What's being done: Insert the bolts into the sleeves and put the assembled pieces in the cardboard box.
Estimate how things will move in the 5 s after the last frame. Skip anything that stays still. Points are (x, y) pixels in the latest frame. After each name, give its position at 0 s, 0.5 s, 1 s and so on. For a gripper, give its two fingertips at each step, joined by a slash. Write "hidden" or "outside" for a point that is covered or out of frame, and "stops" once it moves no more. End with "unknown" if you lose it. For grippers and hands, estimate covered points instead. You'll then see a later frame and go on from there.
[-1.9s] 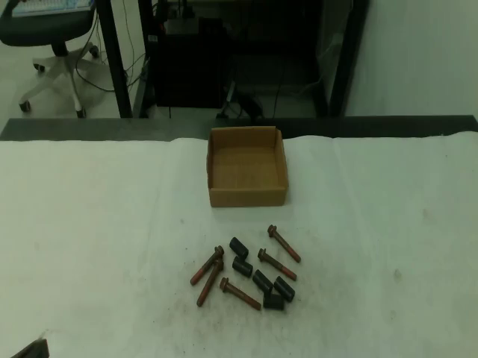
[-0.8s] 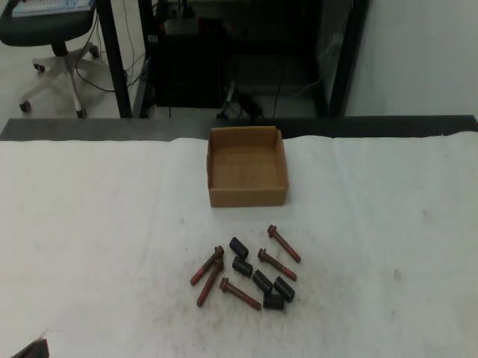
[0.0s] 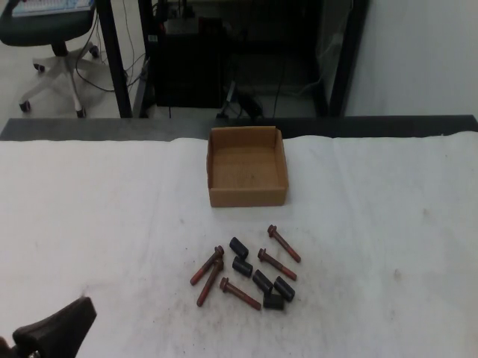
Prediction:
left gripper: (86, 297)/(94, 310) (89, 270)/(99, 286) (97, 239)/(106, 258) (105, 207)/(112, 231) (125, 186)/(133, 213) (191, 204)/(210, 232) (204, 236)/(228, 259) (202, 261)/(229, 279) (200, 269)/(228, 286) (200, 274)/(229, 290) (206, 262)/(236, 279)
right gripper: outside outside outside outside (396, 245)/(404, 255) (377, 218)/(385, 222) (373, 185)/(381, 184) (374, 165)/(381, 162) (374, 169)/(382, 165) stops

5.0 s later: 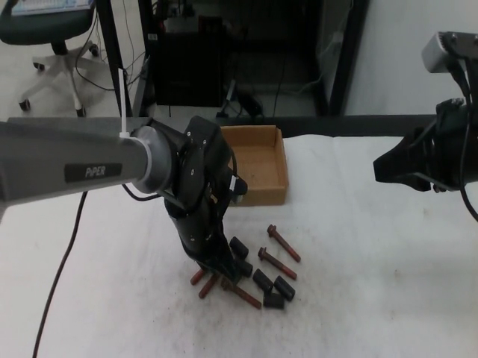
rusty bolt: (208, 266) (207, 264) (190, 219) (169, 185) (153, 176) (143, 172) (143, 172) (143, 172) (143, 172) (143, 172) (150, 161)
left gripper: (206, 262)/(236, 279) (208, 259)/(236, 277) (195, 210)/(226, 228) (177, 170)/(204, 185) (160, 155)/(178, 167) (150, 148)/(163, 158) stops
right gripper: (375, 172)/(382, 168) (375, 172)/(382, 168) (369, 172)/(377, 167) (328, 191)/(337, 184) (268, 220)/(279, 213) (226, 260)/(239, 245) (226, 264)/(240, 246) (226, 266)/(240, 246) (227, 266)/(239, 246) (229, 272)/(238, 247) (231, 266)/(240, 242)

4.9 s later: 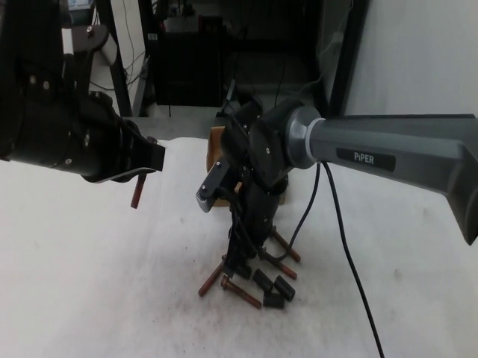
rusty bolt: (143, 172) (176, 118) (208, 63) (234, 18) (237, 9) (241, 7) (246, 16) (247, 15) (249, 19) (252, 25) (255, 33)
black sleeve: hidden hidden hidden (273, 146) (261, 122) (252, 107) (249, 105) (256, 89) stops
left gripper: (150, 148)/(163, 158) outside outside outside outside outside (243, 0)/(249, 3) (243, 0)/(250, 2) (247, 0)/(254, 3) (254, 0)/(261, 4) (260, 3)/(267, 11)
right gripper: (229, 273)/(238, 249) (243, 236)/(251, 214) (258, 199)/(264, 179) (267, 164)/(271, 146) (253, 140)/(258, 120) (243, 125)/(248, 105) (239, 125)/(246, 105) (246, 111)/(255, 89) (248, 107)/(257, 84) (246, 108)/(254, 85) (244, 108)/(252, 86)

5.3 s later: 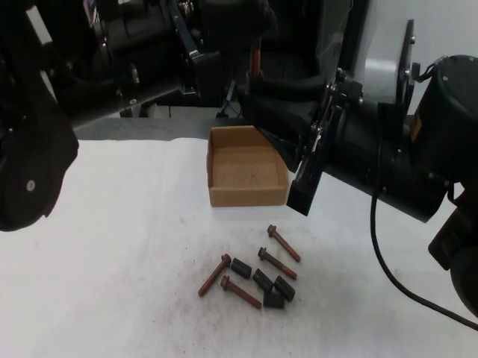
rusty bolt: (256, 40) (255, 67) (254, 93) (263, 106) (273, 132) (248, 152) (234, 157) (227, 174) stops
black sleeve: (255, 87) hidden hidden (262, 98) (272, 125) (246, 145) (233, 151) (226, 174) stops
left gripper: (263, 7)/(270, 18) (266, 31)/(277, 45) (267, 44)/(282, 61) outside (148, 119)/(169, 140) (125, 194)/(158, 216) (125, 212)/(155, 235) (125, 214)/(155, 238) (183, 249)/(189, 278) (208, 221)/(232, 239) (210, 261)/(234, 278)
right gripper: (244, 109)/(252, 87) (242, 109)/(250, 88) (240, 101)/(250, 82) (251, 109)/(260, 93) (264, 131)/(274, 121) (243, 149)/(250, 138) (236, 144)/(241, 129) (247, 133)/(250, 113) (325, 153)/(319, 127) (394, 213)/(409, 197) (419, 198)/(434, 185)

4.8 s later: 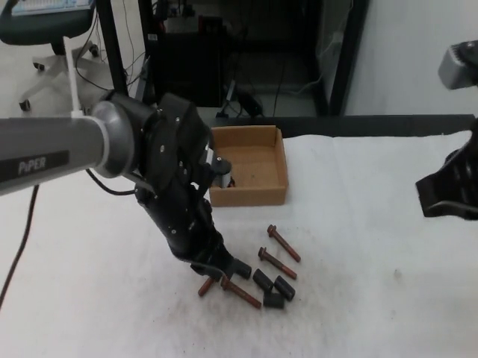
rusty bolt: (215, 275) (215, 275) (215, 275) (215, 275) (215, 275) (215, 275) (213, 272) (185, 224) (119, 108) (77, 57) (71, 103)
rusty bolt: (240, 292) (240, 292) (232, 295) (220, 299) stops
left gripper: (210, 257)/(232, 274) (209, 269)/(237, 284) (211, 273)/(241, 287) (213, 271)/(245, 285) (215, 268)/(247, 280) (215, 267)/(246, 280) (213, 266)/(243, 278) (187, 216)/(214, 230) (125, 95)/(146, 114) (86, 42)/(103, 69) (81, 91)/(96, 129)
right gripper: (420, 199)/(435, 189) (419, 197)/(431, 178) (419, 199)/(430, 175) (420, 203)/(430, 177) (420, 202)/(430, 177) (420, 202)/(430, 177) (420, 202)/(430, 177) (389, 207)/(401, 188) (311, 218)/(327, 215) (261, 230)/(276, 232) (252, 242)/(257, 234)

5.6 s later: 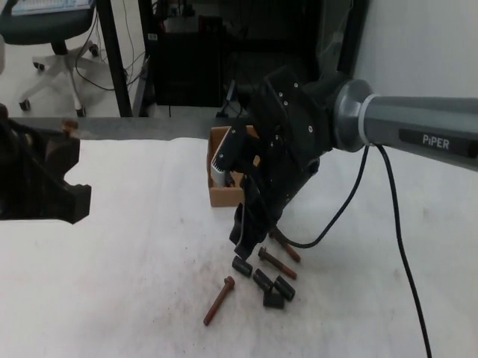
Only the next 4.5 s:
rusty bolt: (63, 159) (64, 165) (64, 169) (63, 172) (63, 173) (63, 175) (63, 173) (63, 159) (125, 4) (183, 13)
black sleeve: (242, 266) (242, 266) hidden hidden hidden hidden hidden hidden (267, 97) (245, 116)
left gripper: (75, 150)/(87, 201) (76, 156)/(87, 207) (76, 160)/(87, 211) (76, 164)/(87, 214) (76, 165)/(87, 215) (76, 167)/(87, 216) (76, 164)/(88, 213) (75, 150)/(88, 198) outside (173, 0)/(167, 9)
right gripper: (240, 256)/(235, 237) (241, 289)/(236, 263) (237, 292)/(235, 261) (238, 292)/(237, 261) (236, 295)/(236, 263) (236, 297)/(236, 264) (238, 292)/(240, 261) (241, 255)/(249, 228) (265, 114)/(264, 94) (234, 132)/(240, 113)

